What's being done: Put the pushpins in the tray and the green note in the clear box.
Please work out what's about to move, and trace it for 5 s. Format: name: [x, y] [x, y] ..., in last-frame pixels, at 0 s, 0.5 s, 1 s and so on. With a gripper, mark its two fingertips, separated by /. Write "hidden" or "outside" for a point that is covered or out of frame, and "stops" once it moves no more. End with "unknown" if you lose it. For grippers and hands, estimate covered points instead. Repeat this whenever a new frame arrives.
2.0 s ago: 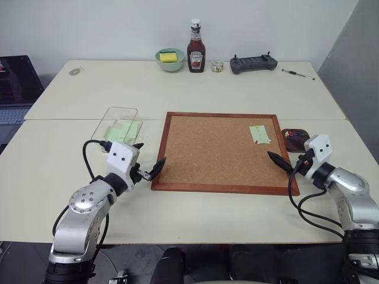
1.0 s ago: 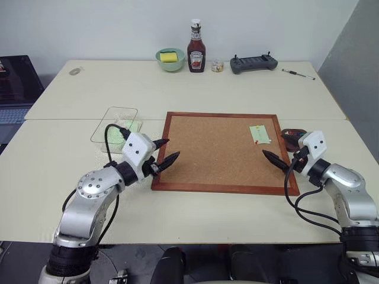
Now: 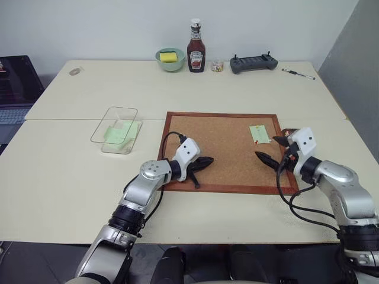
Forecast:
yellow pushpin: [258, 127] [260, 128] [259, 128] [258, 128] [261, 123] [266, 114] [298, 136] [298, 138] hidden hidden hidden
right gripper: [255, 152]/[272, 137] [243, 133]/[262, 122] [250, 131]/[261, 126] [255, 128]/[259, 126] [259, 123]/[261, 121] [265, 114]/[266, 112] [297, 137]/[298, 135] [293, 140]/[298, 134] [274, 146]/[287, 135] [264, 143]/[274, 137] [265, 142]/[268, 139]

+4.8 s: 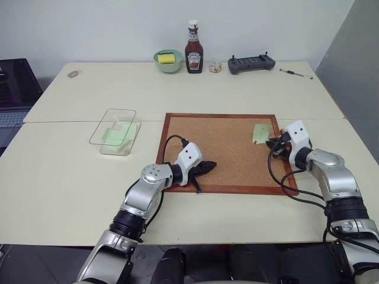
white pushpin: [268, 140] [267, 140] [271, 131] [286, 134] [298, 137] hidden hidden hidden hidden hidden hidden
right gripper: [265, 142]/[269, 139] [265, 141]/[266, 139] [269, 131]/[271, 130] [285, 135]/[286, 133] [295, 140]/[299, 134] [271, 150]/[280, 141] [250, 156]/[264, 144] [251, 147]/[261, 139] [251, 143]/[255, 139] [251, 137]/[253, 136] [249, 138]/[250, 136]

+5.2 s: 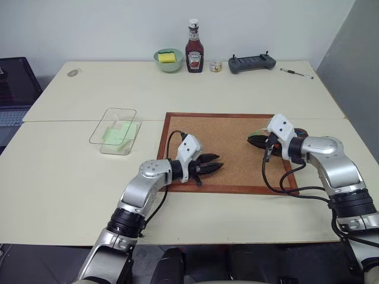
green note: [259, 134] [254, 133] [252, 134] [253, 134] [250, 135] [247, 132] [242, 137] [238, 144] [219, 125] [208, 128] [198, 115]
red pushpin: [249, 140] [243, 139] [240, 141] [242, 141] [240, 144] [240, 145] [239, 144] [242, 130] [281, 131] [291, 136] [291, 136]
left gripper: [220, 156]/[224, 164] [232, 127]/[244, 145] [242, 118]/[250, 141] [243, 112]/[255, 131] [245, 117]/[254, 133] [248, 133]/[250, 135] [244, 136]/[245, 137] [242, 141]/[243, 142] [220, 122]/[221, 124] [211, 124]/[212, 125] [202, 111]/[202, 113]
right gripper: [247, 140]/[248, 138] [241, 140]/[242, 138] [238, 141]/[239, 140] [239, 142]/[240, 140] [238, 144]/[239, 143] [237, 146]/[238, 144] [237, 144]/[237, 143] [239, 131]/[240, 129] [279, 131]/[280, 129] [289, 137]/[291, 134] [276, 133]/[290, 116]

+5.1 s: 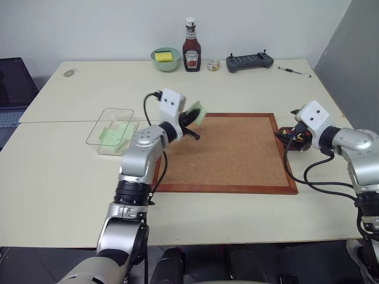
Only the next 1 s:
green note: [196, 113] [150, 116] [108, 128]
left gripper: [200, 109]/[200, 110] [150, 110]/[151, 112] [104, 119]/[106, 120]
right gripper: [273, 133]/[290, 112] [228, 136]/[241, 113] [188, 145]/[197, 120]

